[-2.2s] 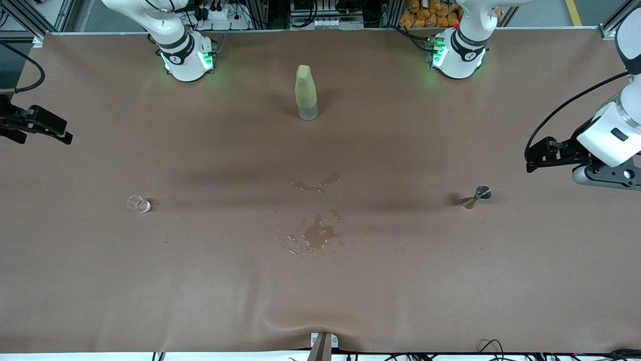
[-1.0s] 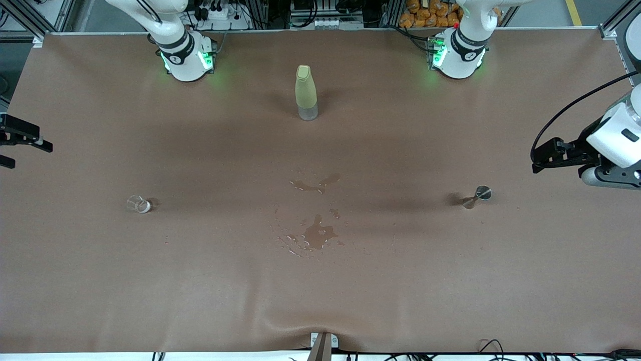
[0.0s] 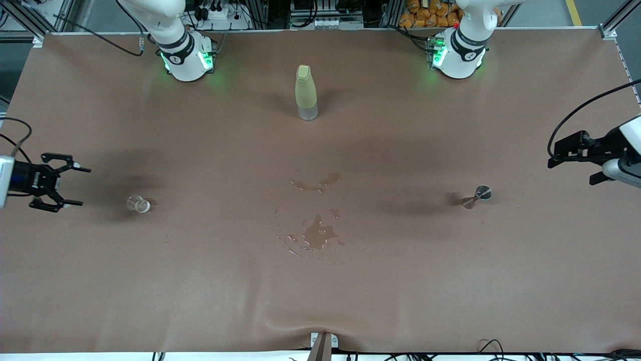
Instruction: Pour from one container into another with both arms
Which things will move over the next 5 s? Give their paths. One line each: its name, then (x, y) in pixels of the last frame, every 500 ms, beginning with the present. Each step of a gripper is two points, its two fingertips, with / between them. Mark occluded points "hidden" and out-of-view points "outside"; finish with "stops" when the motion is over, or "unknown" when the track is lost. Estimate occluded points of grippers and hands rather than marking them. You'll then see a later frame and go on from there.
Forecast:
robot's left gripper: (550, 166)/(588, 181) (541, 171)/(569, 195) (541, 179)/(556, 208) (522, 184)/(526, 215) (513, 188)/(515, 217) (503, 189)/(504, 217) (491, 188)/(491, 215) (484, 187)/(484, 212) (479, 189)/(479, 208) (476, 190)/(476, 208) (474, 191)/(473, 206)
robot's right gripper: (83, 203)/(91, 173) (103, 216)/(110, 188) (117, 221)/(124, 195) (122, 219)/(129, 193) (130, 218)/(137, 193) (136, 220)/(143, 195) (135, 220)/(142, 195) (136, 221)/(144, 197) (134, 222)/(142, 199) (135, 221)/(142, 200) (138, 217)/(142, 204)

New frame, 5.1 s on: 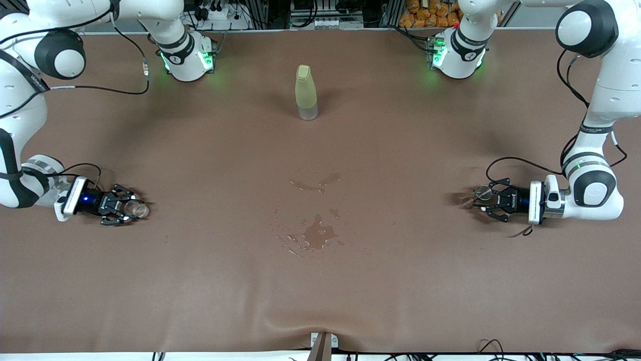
small clear glass cup: (136, 209) (129, 210) (127, 214) (132, 219) (138, 225) (153, 225) (188, 213) (222, 201) (259, 183) (278, 166) (287, 161)
metal jigger: (477, 198) (475, 200) (467, 203) (444, 203) (413, 202) (380, 199) (343, 192) (307, 185) (289, 178) (288, 180) (292, 184)
robot's left gripper: (474, 191)/(473, 205) (472, 195)/(472, 203) (467, 198)/(467, 204) (447, 198)/(446, 204) (413, 199)/(412, 205) (377, 199)/(376, 206) (343, 197)/(341, 203) (304, 181)/(303, 188) (284, 174)/(284, 180) (287, 178)/(286, 184) (291, 183)/(290, 189)
robot's right gripper: (137, 217)/(142, 204) (130, 218)/(134, 204) (129, 223)/(132, 207) (137, 225)/(139, 209) (135, 232)/(138, 214) (154, 244)/(157, 225) (181, 233)/(185, 213) (230, 213)/(234, 194) (265, 196)/(269, 177) (284, 175)/(288, 157) (295, 171)/(299, 155)

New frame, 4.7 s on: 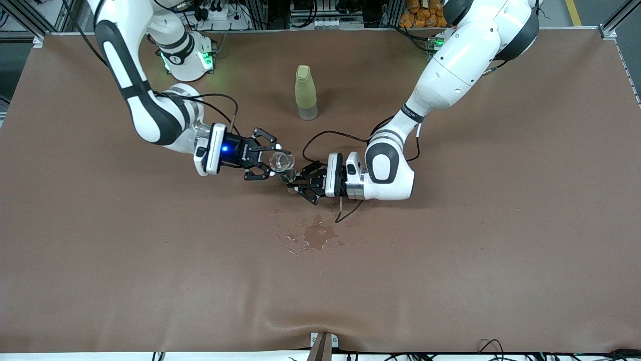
small clear glass cup: (282, 161) (289, 162) (293, 162) stops
robot's right gripper: (289, 172)/(293, 155) (294, 173)/(298, 157) (302, 170)/(306, 156) (302, 170)/(305, 157) (300, 172)/(303, 161) stops

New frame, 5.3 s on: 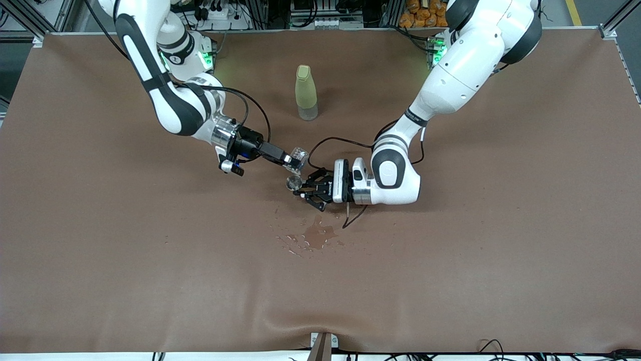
small clear glass cup: (296, 160) (290, 164) (282, 168) (228, 180) (177, 191) (161, 198) (145, 205) (146, 207) (146, 206) stops
metal jigger: (294, 188) (297, 191) (301, 194) (338, 199) (375, 203) (422, 201) (469, 198) (479, 196) (484, 196) stops
robot's left gripper: (293, 187)/(293, 193) (293, 187)/(293, 193) (298, 193)/(297, 199) (317, 202)/(317, 208) (371, 202)/(371, 209) (433, 201)/(433, 208) (464, 196)/(465, 203) (474, 195)/(475, 201) (483, 195)/(484, 201) stops
robot's right gripper: (303, 168)/(302, 165) (303, 169)/(301, 167) (289, 176)/(290, 171) (220, 185)/(220, 174) (185, 201)/(185, 187) (147, 213)/(149, 197) (149, 214)/(151, 199) (151, 216)/(152, 201) (148, 213)/(150, 199) (148, 214)/(150, 199) (144, 217)/(147, 196)

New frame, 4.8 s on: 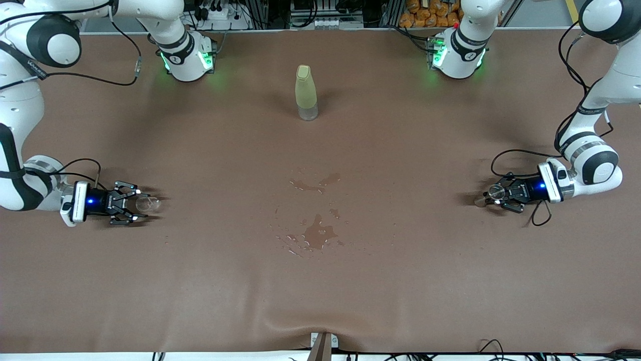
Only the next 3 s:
robot's left gripper: (484, 195)/(486, 201) (484, 190)/(489, 206) (505, 183)/(510, 209) (540, 183)/(546, 212) (554, 171)/(564, 199) (541, 173)/(565, 187) (531, 172)/(564, 174)
robot's right gripper: (146, 216)/(149, 197) (141, 212)/(142, 191) (125, 213)/(122, 188) (99, 224)/(96, 194) (93, 207)/(99, 175) (77, 174)/(97, 149) (28, 134)/(65, 126)

